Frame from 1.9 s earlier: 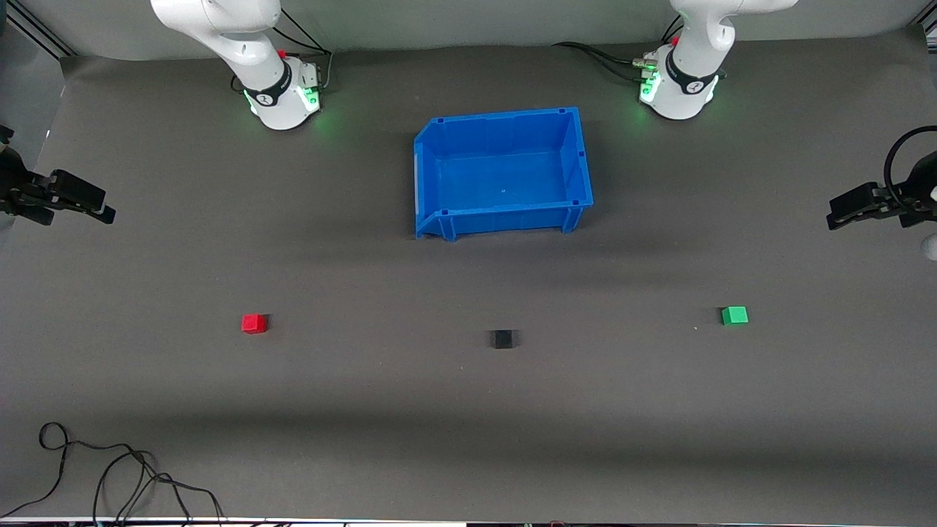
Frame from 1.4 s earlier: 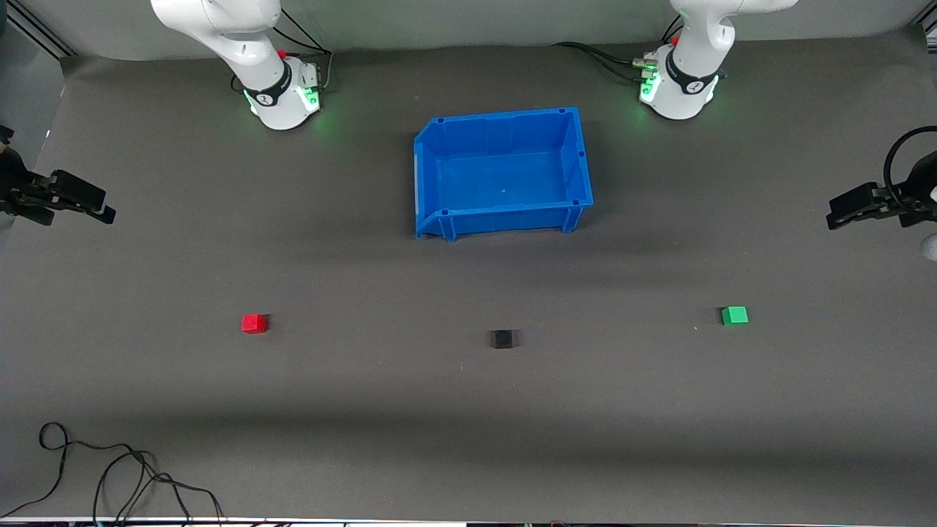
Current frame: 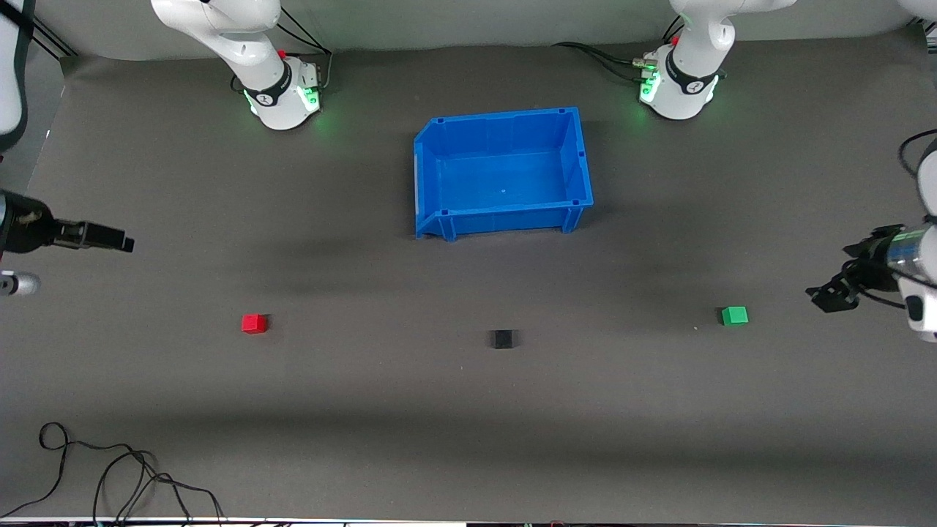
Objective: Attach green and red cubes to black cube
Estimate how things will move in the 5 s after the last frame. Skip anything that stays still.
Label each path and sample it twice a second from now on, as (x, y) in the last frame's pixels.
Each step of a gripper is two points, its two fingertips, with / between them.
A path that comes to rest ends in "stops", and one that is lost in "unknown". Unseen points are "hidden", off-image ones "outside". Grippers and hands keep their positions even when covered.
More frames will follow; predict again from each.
red cube: (255, 324) (255, 324) (255, 324) (255, 324) (255, 324) (255, 324) (255, 324) (254, 324) (253, 327) (258, 344) (298, 355)
green cube: (735, 315) (735, 315) (735, 315) (735, 315) (735, 315) (735, 316) (735, 320) (735, 322) (736, 328) (718, 335) (668, 340)
robot's left gripper: (812, 291)/(846, 252) (790, 309)/(800, 264) (772, 328)/(768, 287) (756, 338)/(747, 300) (752, 336)/(744, 300) (748, 331)/(742, 304) (743, 326)/(740, 310) (745, 329)/(741, 313) (746, 335)/(742, 318) (730, 343)/(726, 326) (676, 348)/(673, 331)
robot's right gripper: (81, 243)/(130, 246) (137, 261)/(162, 294) (166, 269)/(184, 308) (197, 304)/(208, 343) (227, 308)/(234, 346) (236, 305)/(243, 341) (242, 306)/(249, 341) (247, 312)/(252, 334) (249, 318)/(252, 334) (253, 336)/(255, 353) (282, 349)/(282, 369)

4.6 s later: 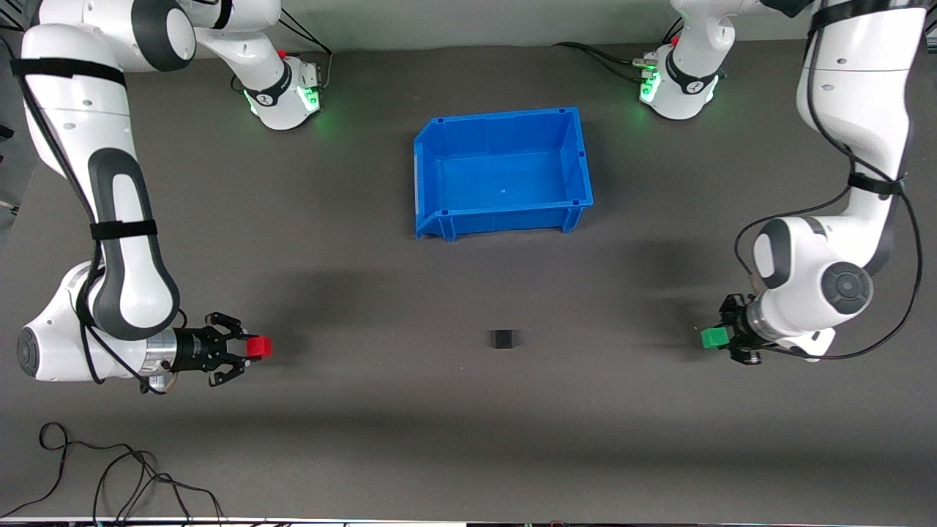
red cube: (259, 347) (306, 356) (363, 356) (430, 341) (468, 333) (483, 329) (488, 335) stops
green cube: (714, 337) (659, 341) (606, 343) (576, 345) (555, 337) (539, 335) (531, 344) stops
robot's left gripper: (724, 345)/(719, 328) (668, 350)/(665, 333) (611, 349)/(608, 333) (586, 353)/(584, 337) (566, 345)/(564, 329) (549, 343)/(547, 327) (543, 353)/(539, 337) stops
robot's right gripper: (256, 339)/(257, 357) (292, 351)/(292, 371) (363, 348)/(363, 368) (427, 333)/(426, 353) (464, 326)/(464, 344) (478, 323)/(479, 340) (482, 329)/(482, 345) (486, 332)/(486, 348) stops

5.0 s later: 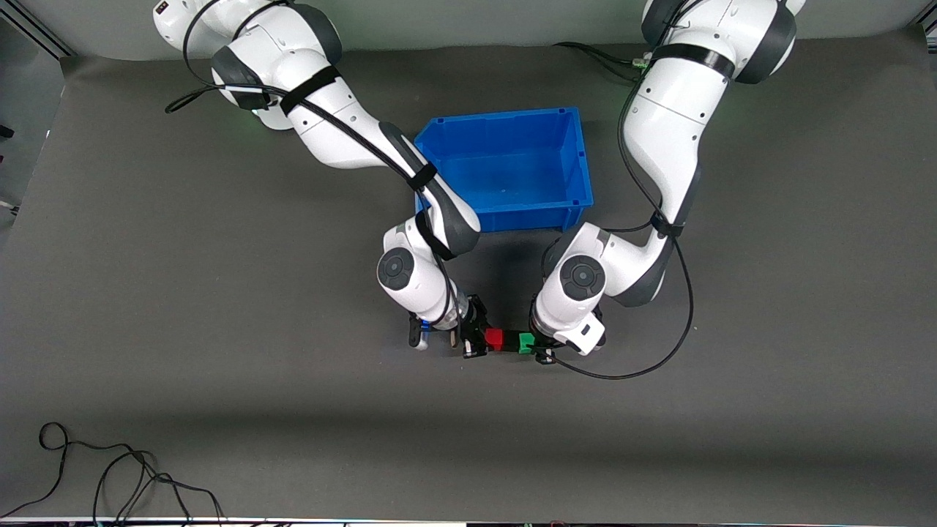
robot's left gripper: (537, 351)/(534, 336) (533, 359)/(528, 326) (559, 362)/(553, 322) (625, 343)/(631, 299) (700, 334)/(724, 294) (763, 296)/(805, 268) (801, 264)/(856, 257) (805, 238)/(866, 234) (809, 227)/(872, 223) stops
robot's right gripper: (489, 333)/(489, 349) (491, 326)/(491, 353) (489, 323)/(489, 362) (418, 309)/(418, 359) (277, 252)/(290, 305) (143, 211)/(176, 249) (80, 212)/(123, 236) (67, 210)/(111, 228) (72, 202)/(119, 212) (60, 212)/(112, 217) (50, 210)/(107, 214)

